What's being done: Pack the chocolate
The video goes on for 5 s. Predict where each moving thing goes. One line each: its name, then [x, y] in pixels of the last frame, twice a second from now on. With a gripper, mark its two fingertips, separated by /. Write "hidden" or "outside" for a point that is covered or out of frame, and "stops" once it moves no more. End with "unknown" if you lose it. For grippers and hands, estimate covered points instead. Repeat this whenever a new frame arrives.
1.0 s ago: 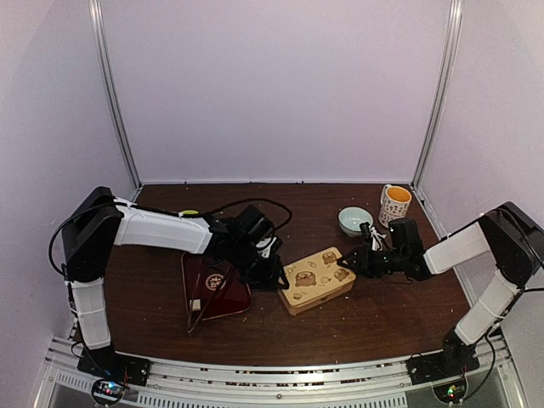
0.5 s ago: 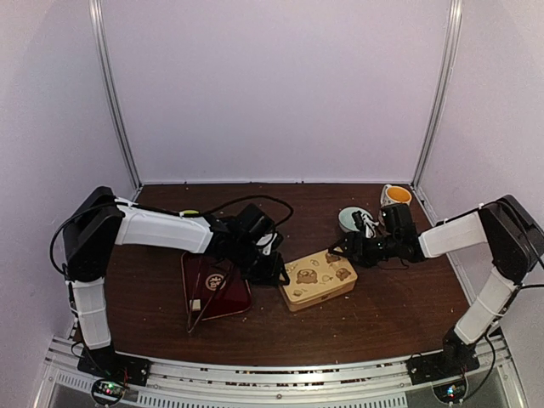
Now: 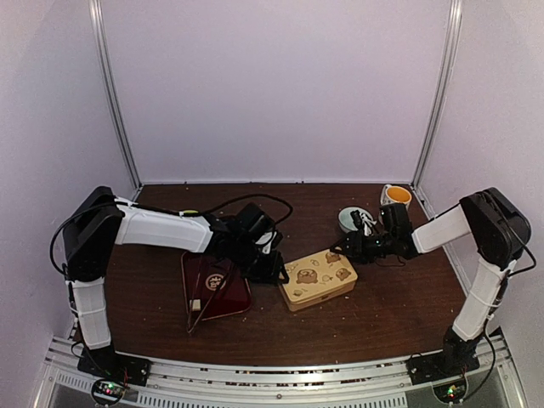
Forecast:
robot's left gripper: [278, 281]/[287, 281] [277, 281]/[287, 280] [278, 280]/[287, 280] [278, 277]/[287, 277] [277, 263]/[279, 263] [281, 255]/[282, 256] [282, 264]/[283, 264] [290, 266]/[290, 266] [284, 267]/[285, 267] [289, 274]/[289, 274] [295, 297]/[295, 298]
robot's right gripper: [331, 249]/[337, 253] [333, 249]/[337, 252] [334, 250]/[337, 252] [337, 250]/[341, 252] [346, 241]/[349, 241] [343, 257]/[343, 257] [340, 251]/[340, 251] [340, 245]/[340, 245] [346, 249]/[346, 249] [352, 273]/[352, 273] [359, 272]/[359, 272]

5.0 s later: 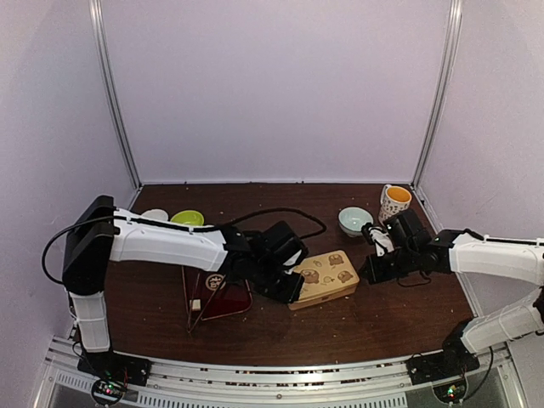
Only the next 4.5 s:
robot's left gripper: [296, 297]/[296, 298] [287, 276]/[287, 276] [221, 244]/[231, 246] [169, 221]/[206, 228] [130, 216]/[167, 221] [109, 205]/[143, 206] [99, 217]/[131, 216] [104, 216]/[135, 215] [106, 224]/[136, 223] [108, 218]/[138, 218]
robot's right gripper: [360, 273]/[360, 273] [364, 252]/[364, 252] [370, 219]/[370, 219] [377, 218]/[406, 214] [406, 224]/[439, 222] [417, 229]/[448, 230] [410, 226]/[442, 225] [410, 219]/[441, 219] [409, 211]/[439, 213] [410, 213]/[440, 215]

